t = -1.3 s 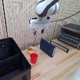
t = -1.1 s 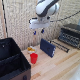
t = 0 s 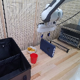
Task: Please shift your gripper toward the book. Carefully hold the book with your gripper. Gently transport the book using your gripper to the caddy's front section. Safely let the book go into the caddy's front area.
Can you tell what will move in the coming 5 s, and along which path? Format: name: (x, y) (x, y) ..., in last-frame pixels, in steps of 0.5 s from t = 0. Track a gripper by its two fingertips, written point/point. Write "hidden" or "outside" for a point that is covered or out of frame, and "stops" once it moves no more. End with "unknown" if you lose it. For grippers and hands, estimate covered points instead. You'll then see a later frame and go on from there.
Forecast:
dark blue book: (48, 48) (48, 48) (48, 48) (47, 48) (48, 48) (49, 45) (50, 41) (51, 37) (52, 33) (52, 30) (50, 29)
gripper: (49, 36)/(43, 37) (49, 39)/(43, 40) (50, 43)/(44, 44) (50, 44)/(44, 46) (48, 45)/(45, 45) (47, 43)/(45, 43) (50, 38)/(48, 38) (52, 33)/(50, 33) (53, 28)/(51, 28) (54, 26)/(52, 25) (54, 26)/(51, 25)

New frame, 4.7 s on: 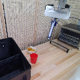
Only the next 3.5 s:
dark blue book: (52, 29) (49, 28) (46, 28) (41, 29) (35, 32) (28, 37) (21, 44) (13, 50)
gripper: (55, 25)/(53, 25) (52, 26)/(50, 25) (49, 24)/(47, 24) (45, 25)/(43, 24) (40, 28)/(38, 27) (34, 32)/(32, 31) (27, 38)/(25, 37) (21, 44)/(19, 43)

